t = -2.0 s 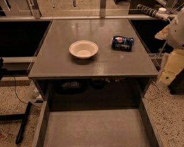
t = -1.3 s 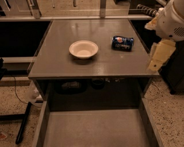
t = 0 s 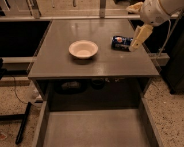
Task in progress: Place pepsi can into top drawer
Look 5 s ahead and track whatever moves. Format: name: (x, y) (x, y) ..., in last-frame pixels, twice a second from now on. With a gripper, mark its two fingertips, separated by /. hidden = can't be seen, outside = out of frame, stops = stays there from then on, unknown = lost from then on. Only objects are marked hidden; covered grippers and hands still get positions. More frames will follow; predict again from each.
robot gripper with yellow fingers: (131, 50)/(127, 9) (133, 52)/(133, 17) (135, 53)/(138, 26) (134, 54)/(137, 27) (130, 53)/(133, 28) (128, 53)/(131, 30) (127, 52)/(129, 32) (127, 50)/(129, 34) (126, 48)/(128, 36) (127, 49)/(129, 37) (128, 49)/(130, 37)

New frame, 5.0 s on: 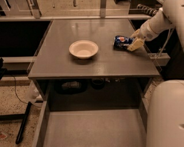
blue pepsi can: (124, 43) (138, 37) (152, 35) (155, 56) (146, 82) (137, 95) (133, 98) (128, 98) (116, 104) (108, 107) (106, 108)
robot gripper with yellow fingers: (128, 49)/(130, 37) (141, 47)/(145, 32) (153, 48)/(160, 30) (155, 70)/(163, 49) (146, 96)/(155, 75) (139, 106)/(144, 88) (136, 109)/(140, 91) (131, 109)/(135, 91) (120, 114)/(123, 96) (112, 117)/(114, 100) (109, 118)/(112, 101)

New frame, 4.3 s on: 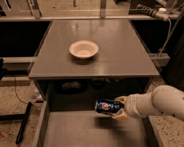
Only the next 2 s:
blue pepsi can: (108, 107) (107, 108) (105, 109) stops
robot gripper with yellow fingers: (112, 117)/(115, 100) (110, 118)/(113, 101) (108, 118)/(111, 102) stops

